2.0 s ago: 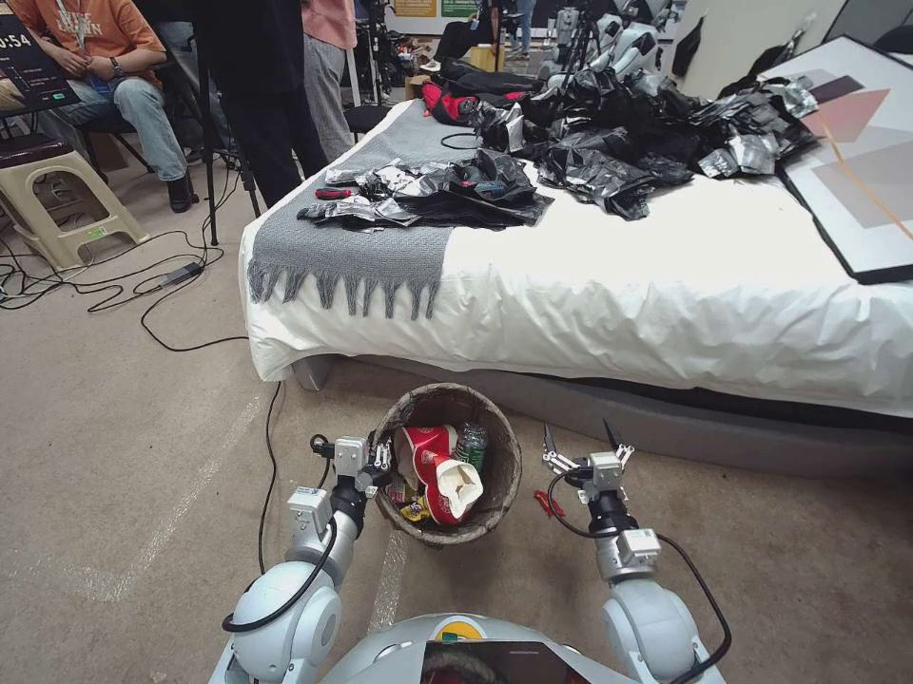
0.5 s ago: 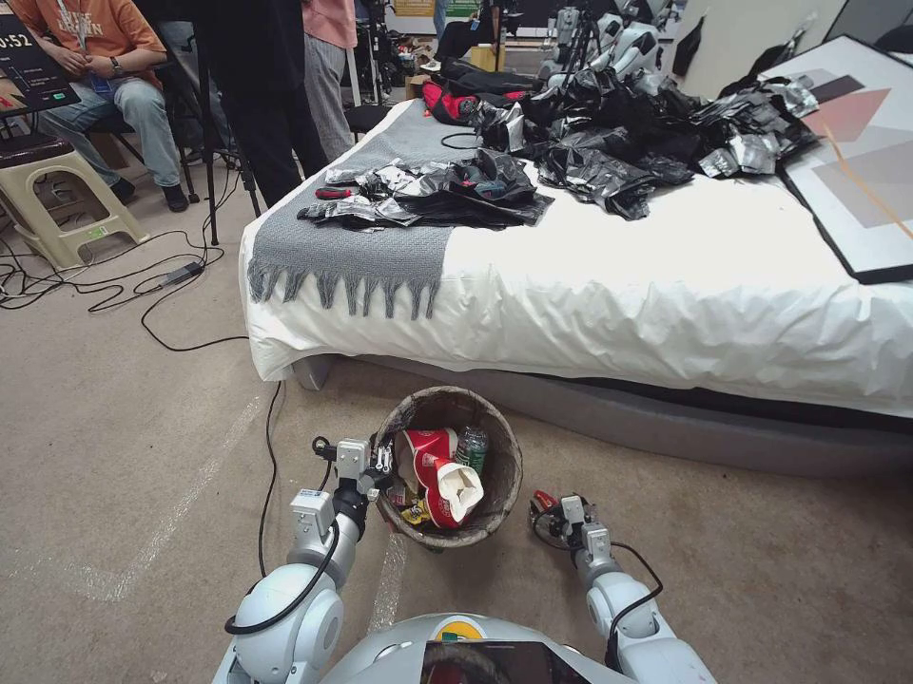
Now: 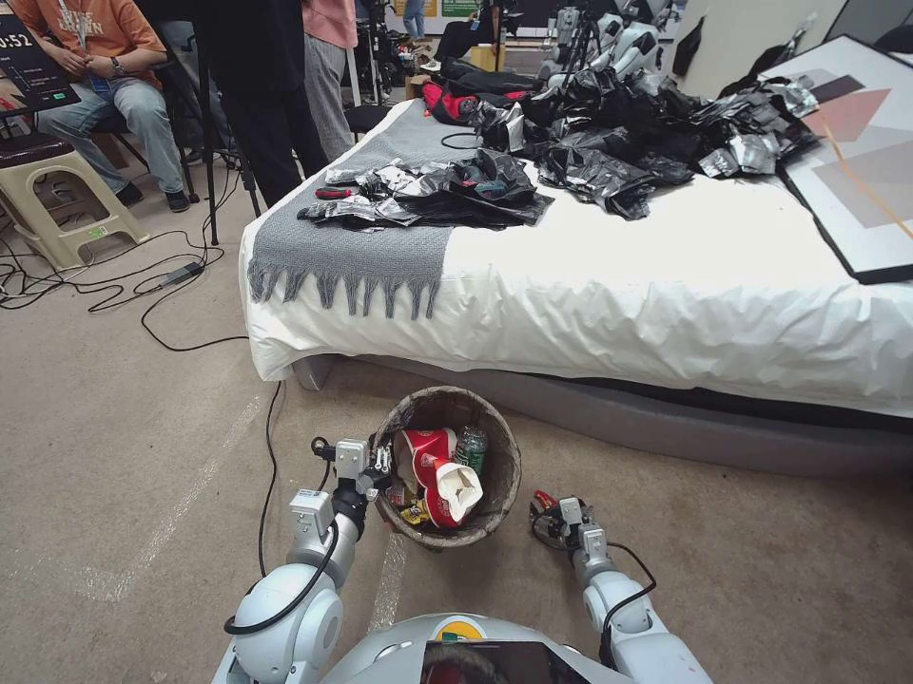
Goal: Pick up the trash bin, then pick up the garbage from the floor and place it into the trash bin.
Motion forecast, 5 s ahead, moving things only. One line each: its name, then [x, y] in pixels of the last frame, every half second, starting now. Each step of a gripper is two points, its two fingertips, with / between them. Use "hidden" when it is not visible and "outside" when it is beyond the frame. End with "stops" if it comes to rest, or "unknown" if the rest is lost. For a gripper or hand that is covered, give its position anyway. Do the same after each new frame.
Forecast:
small red wrapper: [549, 503] [549, 503] [552, 503] [556, 504] [542, 415] [486, 403] [456, 440] hidden hidden hidden hidden
robot's right gripper: [569, 497]/[529, 504] [561, 503]/[535, 507] [551, 507]/[549, 507] [554, 507]/[553, 507] [539, 415]/[539, 415] [485, 390]/[485, 390] [449, 433]/[449, 434] [458, 426]/[434, 450] [473, 417]/[428, 460] [567, 385]/[504, 406] [624, 426]/[560, 429]

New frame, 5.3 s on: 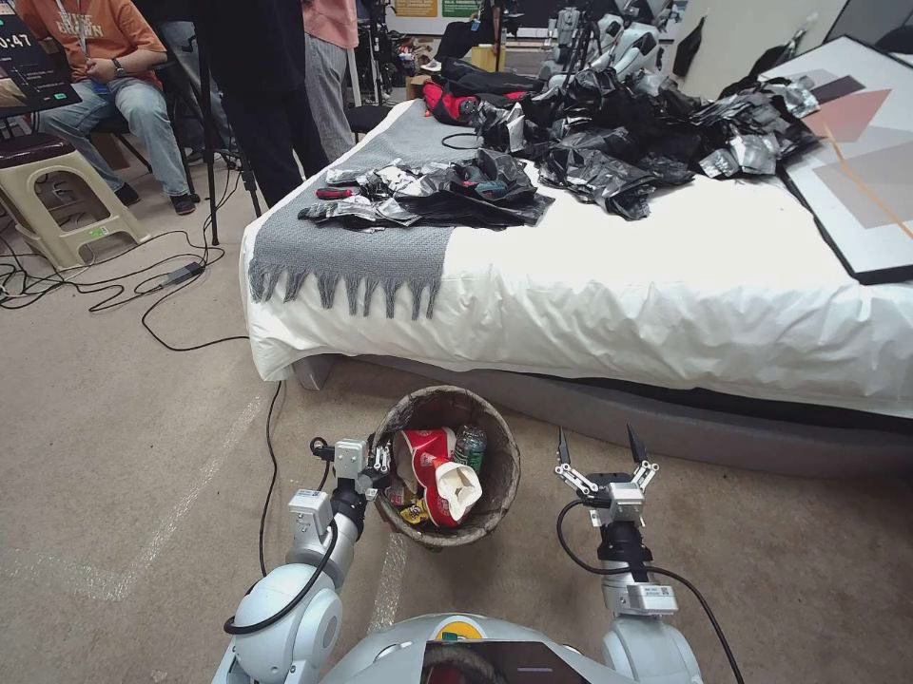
round trash bin with dark liner: [447, 467] [447, 466] [444, 464] [441, 462] [444, 461] [445, 460] [443, 460] [443, 460] [445, 460] [433, 437] [395, 440]
robot's left gripper: [389, 426]/[393, 426] [390, 426]/[394, 426] [388, 424]/[392, 424] [385, 422]/[389, 422] [387, 421]/[390, 421] [387, 420]/[390, 421] [387, 420]/[391, 420] [386, 420]/[389, 420] [387, 419]/[390, 420] [375, 402]/[378, 402] [345, 398]/[349, 398]

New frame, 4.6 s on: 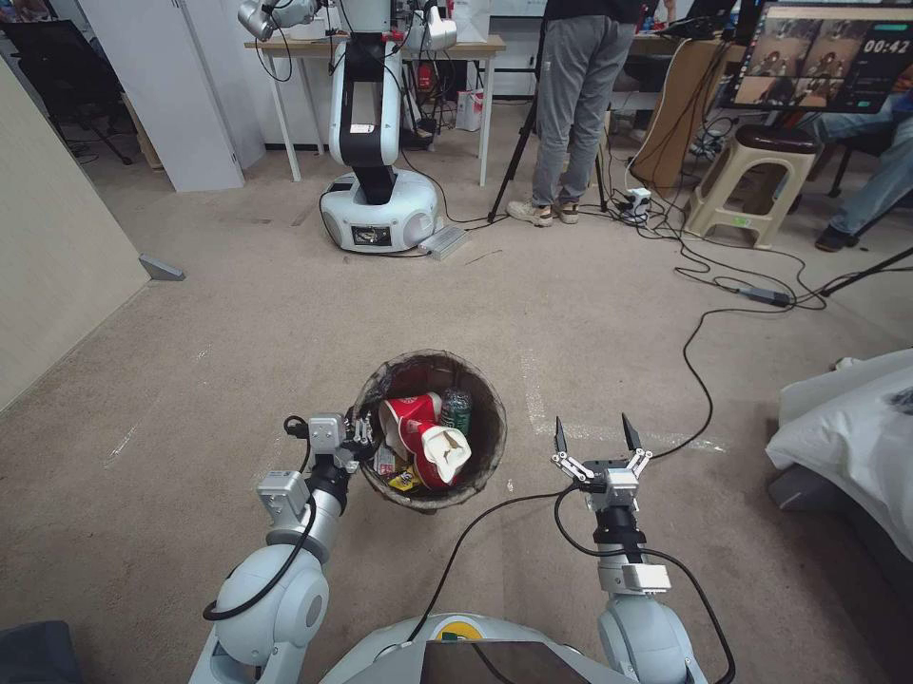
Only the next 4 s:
round trash bin with dark liner: [429, 432] [387, 442] [378, 472] stops
robot's left gripper: [368, 397]/[372, 397] [337, 404]/[340, 403] [327, 445]/[330, 444] [331, 462]/[334, 461] [328, 469]/[350, 460] [306, 453]/[356, 437] [297, 408]/[356, 406] [303, 412]/[364, 416] [299, 418]/[359, 420]

